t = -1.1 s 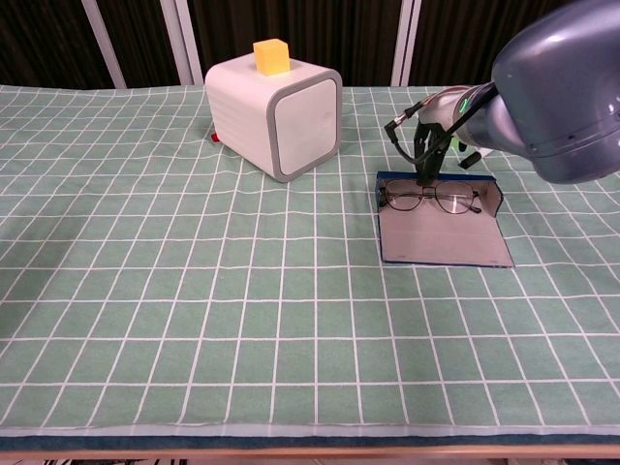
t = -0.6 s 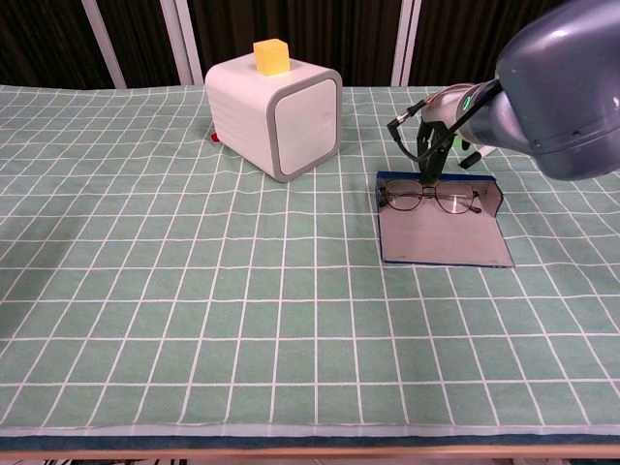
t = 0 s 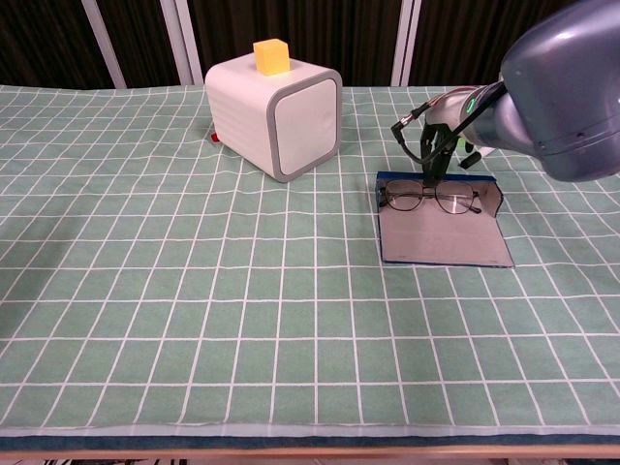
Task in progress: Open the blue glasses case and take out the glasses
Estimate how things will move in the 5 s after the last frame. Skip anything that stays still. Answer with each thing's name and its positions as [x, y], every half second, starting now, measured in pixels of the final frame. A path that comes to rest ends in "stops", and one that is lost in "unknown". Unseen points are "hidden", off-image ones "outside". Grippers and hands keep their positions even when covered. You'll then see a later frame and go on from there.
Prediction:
blue glasses case: [442, 219] [442, 219] [434, 215] [418, 207] [408, 198] [406, 197] [406, 197] [408, 194] [411, 184] [413, 153] [462, 117]
black wire-frame glasses: [429, 197] [429, 197] [423, 192] [408, 183] [398, 173] [398, 177] [402, 189] [417, 229] [422, 243] stops
robot's right hand: [433, 161] [434, 161] [430, 156] [415, 146] [404, 130] [399, 130] [399, 129] [401, 127] [405, 114] [423, 82] [479, 45]

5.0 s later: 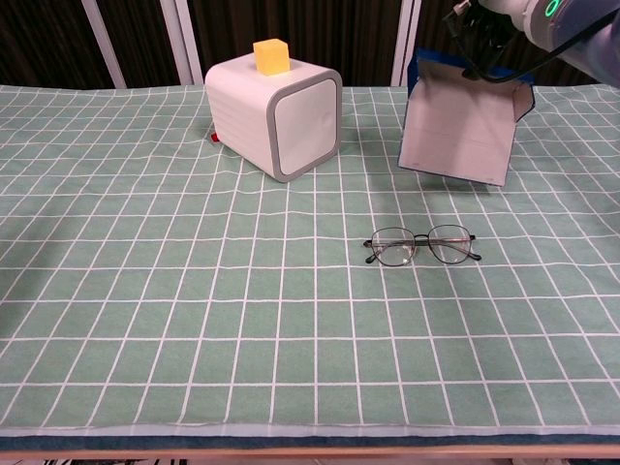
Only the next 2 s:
blue glasses case: [462, 117] [507, 111] [508, 162] stops
robot's right hand: [479, 45] [521, 40] [523, 70] [537, 55] outside

